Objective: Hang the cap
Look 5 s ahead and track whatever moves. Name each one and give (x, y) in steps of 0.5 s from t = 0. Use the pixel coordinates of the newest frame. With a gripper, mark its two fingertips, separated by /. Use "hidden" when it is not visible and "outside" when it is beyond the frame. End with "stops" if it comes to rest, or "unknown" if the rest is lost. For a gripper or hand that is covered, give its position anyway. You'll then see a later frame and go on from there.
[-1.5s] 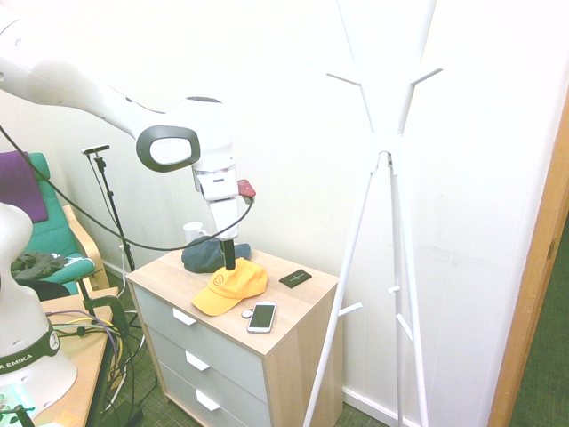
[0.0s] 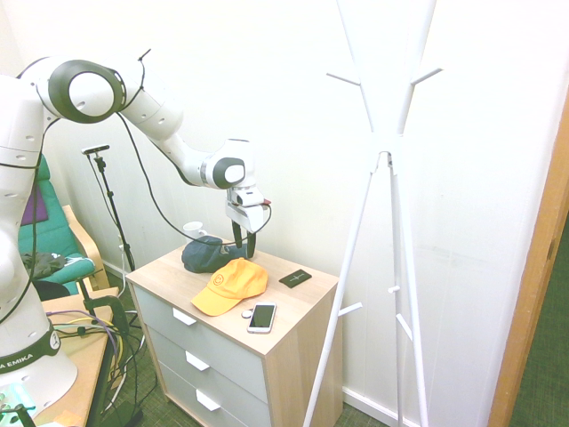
yellow baseball cap: (231, 286) (231, 286) (231, 287) (235, 287) (243, 281) (252, 275) (273, 256) (290, 202) (285, 137) (289, 108) (305, 100)
gripper: (250, 253)/(239, 245) (237, 258)/(226, 251) (242, 261)/(231, 255) (246, 262)/(239, 258) (245, 261)/(242, 259) (248, 252)/(248, 252) (267, 225)/(267, 225) (282, 170)/(282, 170) (264, 102)/(264, 102) (269, 53)/(269, 54) (284, 53)/(284, 54)

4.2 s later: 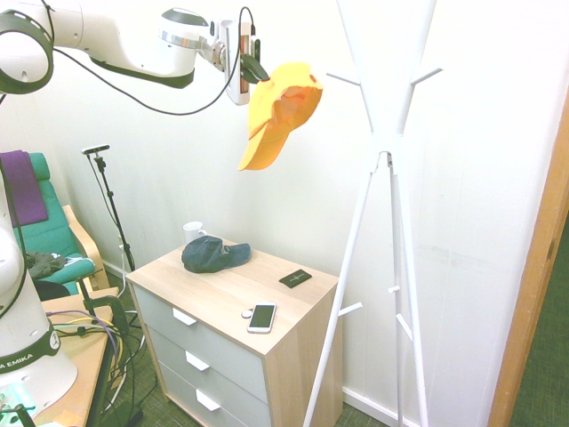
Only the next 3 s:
yellow baseball cap: (279, 113) (295, 105) (309, 105) (314, 123) (318, 127) (325, 133) (332, 140)
gripper: (265, 76)/(265, 76) (270, 44)/(270, 44) (290, 73)/(290, 73) (291, 91)/(291, 91) (292, 89)/(291, 94) (292, 83)/(290, 101) (290, 107)/(281, 129)

